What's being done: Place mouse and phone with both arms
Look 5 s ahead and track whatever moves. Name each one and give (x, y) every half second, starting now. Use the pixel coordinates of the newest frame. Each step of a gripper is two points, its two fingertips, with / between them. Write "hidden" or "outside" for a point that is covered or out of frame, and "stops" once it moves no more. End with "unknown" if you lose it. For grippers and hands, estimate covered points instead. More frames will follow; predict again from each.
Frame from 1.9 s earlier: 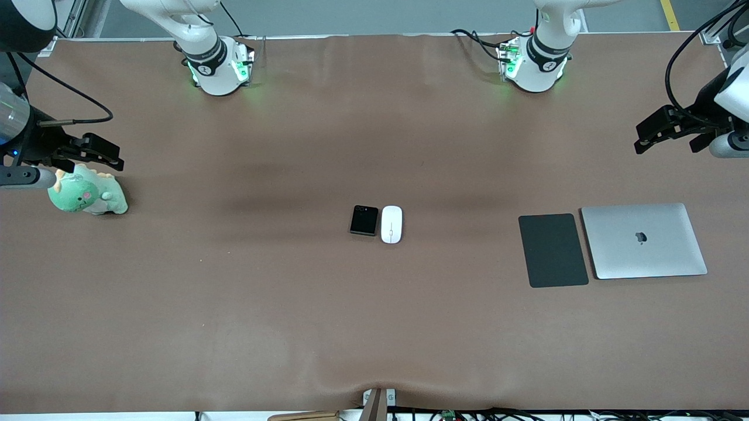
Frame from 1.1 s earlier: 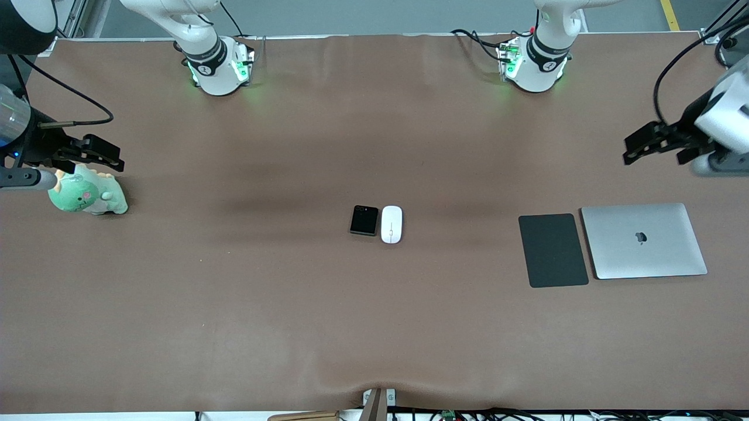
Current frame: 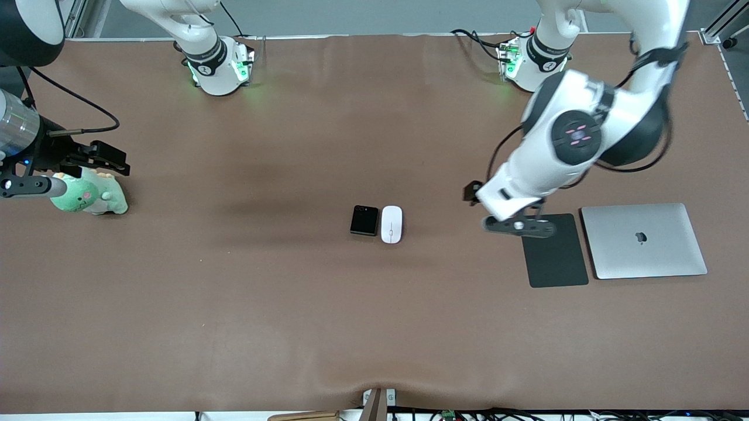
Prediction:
white computer mouse: (391, 225) (391, 225) (391, 225) (391, 225) (391, 225) (391, 225) (392, 225) (396, 231) (407, 242) (449, 260) (500, 268)
robot's left gripper: (472, 203)/(511, 207) (410, 213)/(443, 216) (385, 211)/(413, 214) (383, 212)/(406, 215) (379, 217)/(403, 218) (379, 217)/(399, 219) (380, 218)/(399, 219) (386, 223)/(405, 225) (394, 232)/(415, 233) (433, 251)/(456, 250) (486, 257)/(509, 257)
robot's right gripper: (83, 173)/(127, 171) (88, 176)/(132, 174) (105, 183)/(146, 179) (123, 194)/(163, 190) (149, 210)/(188, 204) (183, 217)/(219, 214) (201, 225)/(235, 222) (234, 236)/(268, 235) (274, 238)/(305, 237) (306, 235)/(338, 236) (335, 233)/(365, 235)

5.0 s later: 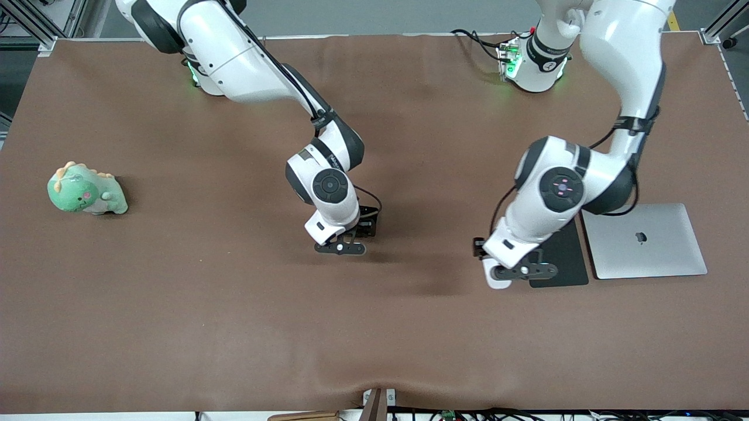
white computer mouse: (497, 268) (545, 262) (562, 251) (558, 250) stops
small black phone: (364, 220) (364, 220) (364, 220) (364, 220) (364, 220) (364, 224) (335, 234) (254, 246) (199, 236) (152, 223) (144, 220)
robot's left gripper: (483, 257)/(506, 257) (534, 250)/(557, 251) (553, 240)/(574, 242) (548, 240)/(568, 242) (547, 244)/(567, 245) (544, 243)/(565, 245) (551, 251)/(584, 255) (610, 241)/(653, 243) (659, 206)/(712, 206) (674, 156)/(731, 155) (670, 143)/(726, 142)
robot's right gripper: (334, 233)/(365, 234) (338, 233)/(368, 235) (346, 227)/(375, 230) (347, 227)/(376, 231) (348, 226)/(376, 231) (350, 230)/(373, 235) (317, 241)/(343, 248) (238, 257)/(265, 263) (184, 246)/(211, 249) (135, 233)/(160, 233) (132, 228)/(155, 228)

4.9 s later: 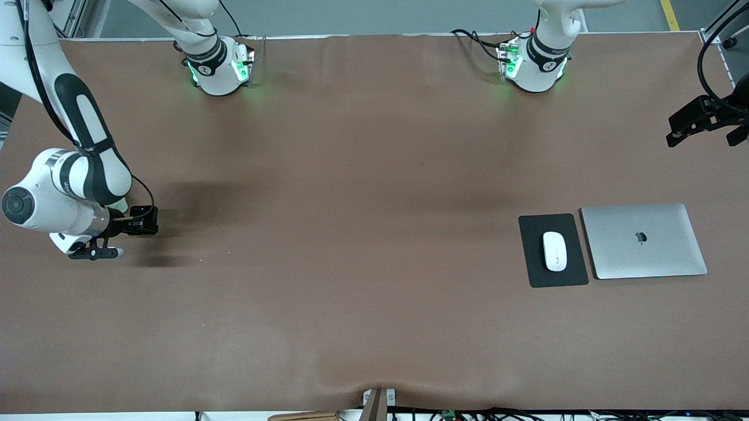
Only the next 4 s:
robot's right gripper: (131, 230)/(155, 229) (131, 226)/(154, 226) (125, 231)/(153, 231) (118, 237)/(151, 235) (118, 216)/(155, 216) (102, 188)/(142, 187) (73, 158)/(118, 157) stops

